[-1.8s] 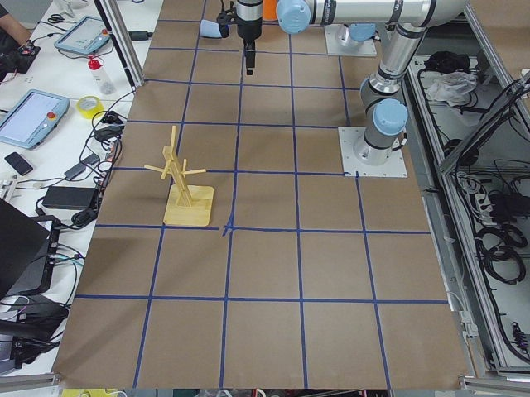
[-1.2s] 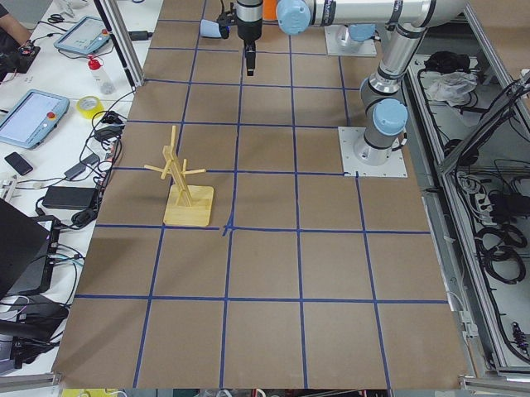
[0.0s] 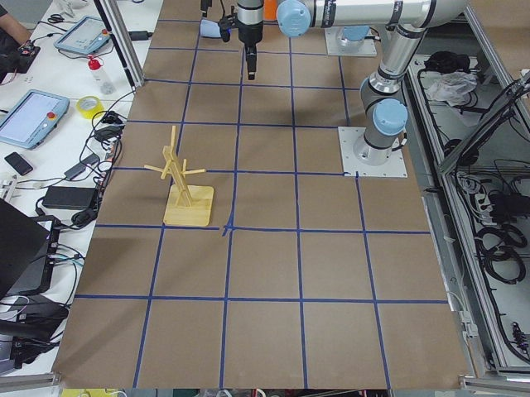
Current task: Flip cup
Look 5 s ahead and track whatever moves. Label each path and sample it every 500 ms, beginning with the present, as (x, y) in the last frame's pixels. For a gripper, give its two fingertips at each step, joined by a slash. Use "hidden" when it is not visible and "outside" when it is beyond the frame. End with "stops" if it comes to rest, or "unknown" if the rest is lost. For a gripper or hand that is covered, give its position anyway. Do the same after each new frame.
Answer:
light blue cup: (211, 29) (211, 29) (211, 29) (211, 29) (212, 30) (213, 37) (215, 48) (220, 63) (226, 78) (229, 84) (231, 86)
robot's left gripper: (251, 80)/(249, 65) (251, 80)/(250, 65) (252, 81)/(250, 65) (252, 81)/(250, 65) (252, 81)/(250, 66) (252, 82)/(250, 67) (252, 83)/(250, 67) (248, 98)/(245, 81) (249, 102)/(246, 85) stops
robot's right gripper: (206, 19)/(210, 10) (204, 28)/(208, 18) (205, 34)/(209, 24) (207, 38)/(210, 29) (208, 38)/(209, 33) (208, 37)/(209, 34) (211, 55)/(209, 51) (219, 74)/(215, 71) (231, 89)/(226, 86) (233, 94)/(227, 92) (235, 96)/(228, 95)

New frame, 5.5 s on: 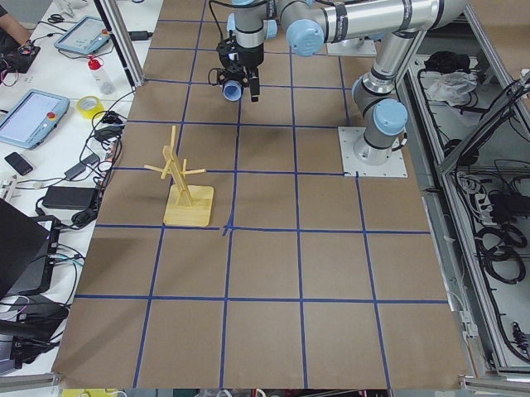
robot's left gripper: (255, 102)/(251, 84) (255, 102)/(252, 85) (256, 103)/(252, 86) (256, 103)/(253, 86) (260, 103)/(256, 86) (258, 106)/(253, 89) (243, 105)/(242, 87) (229, 100)/(229, 80) (228, 101)/(229, 82) (233, 102)/(233, 83) (235, 100)/(235, 81)
robot's right gripper: (237, 96)/(231, 96) (238, 97)/(232, 96) (241, 97)/(231, 96) (244, 97)/(229, 95) (242, 91)/(227, 89) (238, 61)/(222, 59) (234, 29)/(219, 24) outside outside outside outside

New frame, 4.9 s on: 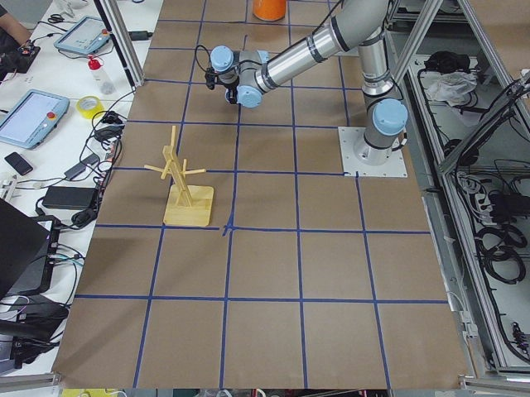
light blue cup: (234, 91) (234, 93) (226, 96) (213, 99) (201, 103) (194, 117) (195, 124) (198, 130) (200, 134) stops
robot's left gripper: (235, 101)/(235, 82) (236, 99)/(235, 80) (232, 87)/(231, 80) (220, 85)/(220, 84) (204, 97)/(204, 96) (196, 114)/(196, 112) (200, 125)/(200, 124) (202, 128)/(202, 126) (200, 126)/(202, 116) (205, 104)/(208, 90) (230, 77)/(232, 62)

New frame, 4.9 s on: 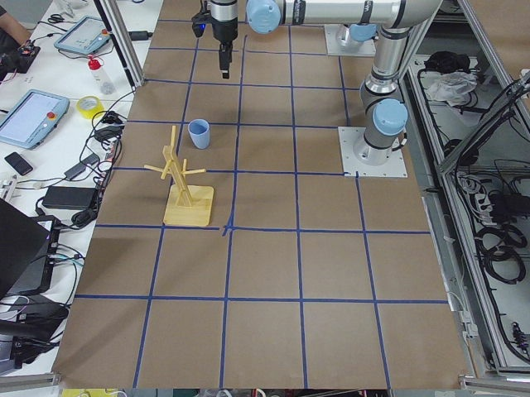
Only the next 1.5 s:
robot's left gripper: (228, 78)/(230, 63) (244, 74)/(245, 59) (249, 70)/(251, 54) (252, 70)/(253, 53)

